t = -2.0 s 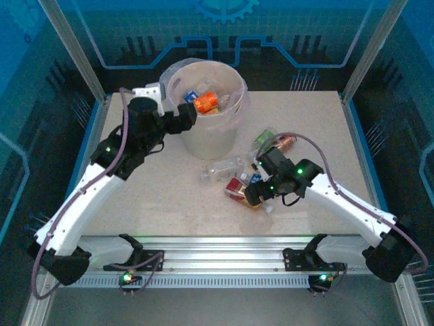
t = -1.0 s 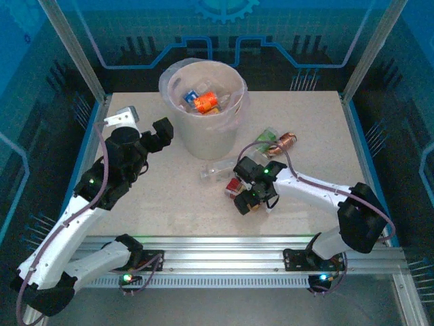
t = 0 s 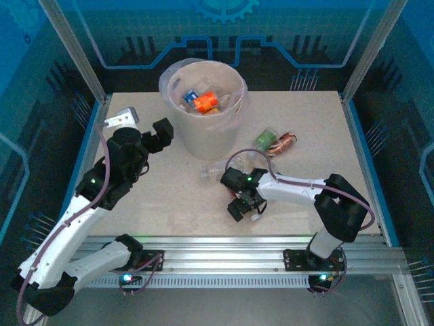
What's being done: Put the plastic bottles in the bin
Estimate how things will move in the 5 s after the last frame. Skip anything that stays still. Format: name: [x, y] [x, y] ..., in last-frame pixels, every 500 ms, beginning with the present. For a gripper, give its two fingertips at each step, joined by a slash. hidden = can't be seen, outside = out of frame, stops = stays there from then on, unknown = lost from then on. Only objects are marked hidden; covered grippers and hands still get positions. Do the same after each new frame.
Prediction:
red and gold labelled bottle: [242, 199] [242, 199] [240, 185] [238, 150] [235, 139] [236, 136] [235, 135] [229, 123] [205, 68] [201, 69] [202, 84]
robot's left gripper: [138, 130]/[164, 121] [137, 130]/[163, 121] [140, 131]/[166, 122] [183, 130]/[204, 131] [220, 134]/[236, 138] [229, 130]/[243, 134] [236, 131]/[243, 133] [229, 124]/[238, 125] [195, 55]/[208, 58] [195, 60]/[209, 65] [197, 77]/[210, 84]
robot's right gripper: [239, 213]/[257, 199] [239, 210]/[252, 200] [238, 198]/[250, 189] [235, 166]/[248, 159] [229, 159]/[240, 152] [230, 157]/[240, 150] [229, 156]/[240, 149] [230, 157]/[249, 144] [245, 156]/[268, 144] [255, 150]/[282, 144] [265, 147]/[292, 146]

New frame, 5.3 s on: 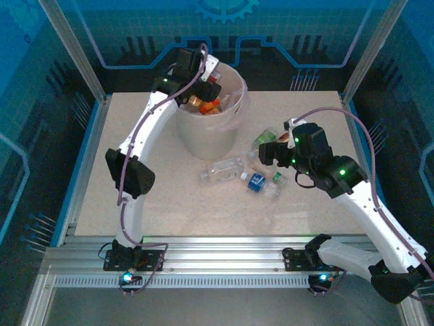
red and gold labelled bottle: [203, 92] [204, 100] [203, 99] [203, 99] [213, 101] [220, 103] stops
robot's left gripper: [196, 78]/[214, 89] [194, 73]/[216, 86] [185, 63]/[211, 73] [170, 66]/[190, 66] [177, 82]/[190, 82] [197, 88]/[210, 89] [204, 85]/[218, 87] [212, 90]/[226, 94] [211, 89]/[228, 93] [183, 84]/[211, 87] [159, 133]/[184, 131]
robot's right gripper: [264, 148]/[291, 146] [264, 149]/[291, 147] [264, 149]/[291, 147] [264, 150]/[291, 149] [266, 150]/[293, 149] [266, 150]/[293, 149] [266, 150]/[293, 149] [269, 151]/[296, 151] [270, 151]/[297, 151] [262, 169]/[288, 166] [258, 183]/[282, 178]

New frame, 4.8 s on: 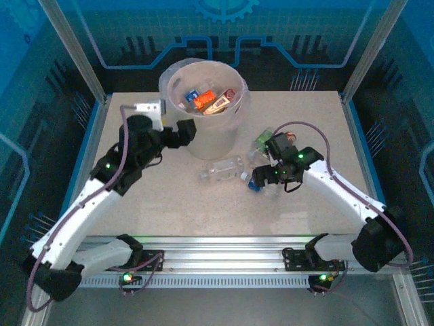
blue labelled bottle with white cap: [261, 185] [261, 185] [261, 186] [261, 187] [260, 187] [259, 187] [261, 180] [258, 168] [255, 155] [253, 147] [251, 147]
robot's left gripper: [165, 121]/[191, 120] [150, 136]/[175, 133] [146, 136]/[171, 132] [147, 136]/[172, 132] [147, 136]/[172, 131] [147, 136]/[172, 131] [149, 136]/[175, 132] [176, 131]/[197, 131] [226, 124]/[239, 132] [244, 120]/[253, 126] [249, 124]/[255, 128]
robot's right gripper: [259, 180]/[284, 175] [256, 188]/[279, 182] [255, 191]/[278, 184] [251, 195]/[273, 188] [252, 197]/[274, 189] [253, 200]/[272, 193] [257, 193]/[270, 189] [255, 169]/[268, 164] [244, 160]/[254, 154] [242, 160]/[251, 153] [241, 160]/[250, 154]

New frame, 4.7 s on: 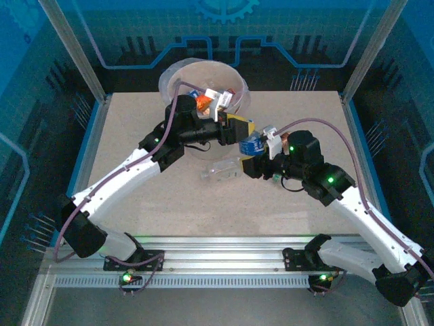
blue labelled bottle with white cap: [252, 147] [251, 147] [245, 136] [207, 71] [195, 72] [192, 86] stops
robot's left gripper: [247, 122]/[254, 126] [251, 125]/[255, 127] [245, 117]/[249, 120] [190, 41]/[197, 44] [193, 44]/[201, 48] [196, 66]/[203, 70] [204, 73]/[210, 80] [208, 64]/[227, 82] [201, 57]/[227, 75] [208, 110]/[231, 129] [204, 152]/[225, 169]
robot's right gripper: [241, 161]/[251, 154] [241, 160]/[251, 154] [242, 159]/[262, 146] [255, 154]/[278, 143] [259, 148]/[286, 143] [266, 146]/[293, 145] [268, 146]/[294, 146] [267, 148]/[293, 148] [268, 149]/[294, 149] [274, 150]/[301, 153] [280, 150]/[307, 155]

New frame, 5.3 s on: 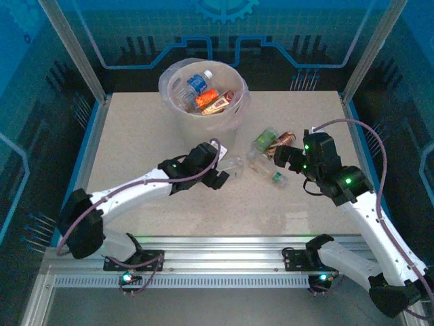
clear bottle with white label: [223, 170] [223, 170] [224, 170] [226, 170] [227, 171] [229, 172] [233, 172] [248, 165] [241, 109] [214, 69] [212, 77]
robot's left gripper: [202, 158]/[222, 174] [202, 164]/[221, 179] [204, 164]/[223, 178] [212, 169]/[230, 181] [215, 167]/[235, 180] [219, 168]/[234, 179] [222, 170]/[232, 178] [241, 164]/[251, 174] [231, 104]/[244, 115] [203, 67]/[217, 77] [201, 76]/[213, 86]
robot's right gripper: [281, 152]/[307, 157] [281, 152]/[308, 158] [282, 152]/[308, 159] [282, 153]/[309, 159] [282, 153]/[308, 160] [283, 153]/[309, 160] [283, 154]/[309, 161] [287, 153]/[313, 161] stops

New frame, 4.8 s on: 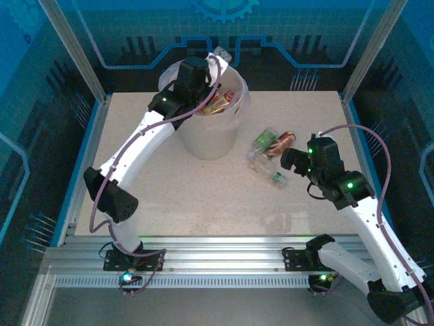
clear bottle with white label: [212, 73] [211, 84] [211, 85] [210, 88] [208, 90] [203, 90] [198, 90] [194, 91] [193, 93] [193, 95] [193, 97]
robot's left gripper: [200, 71]/[212, 81] [201, 81]/[211, 91] [198, 79]/[209, 90] [202, 78]/[215, 92] [215, 83]/[228, 96] [212, 83]/[224, 92] [210, 89]/[220, 98] [210, 82]/[220, 90] [210, 80]/[234, 95] [201, 69]/[229, 81] [170, 109]/[199, 115]
robot's right gripper: [289, 154]/[315, 162] [289, 154]/[315, 162] [289, 154]/[315, 162] [289, 154]/[315, 162] [289, 154]/[316, 162] [288, 155]/[315, 162] [288, 155]/[315, 162] [288, 155]/[315, 162] [287, 155]/[313, 162] [275, 159]/[301, 161] [270, 164]/[293, 166]

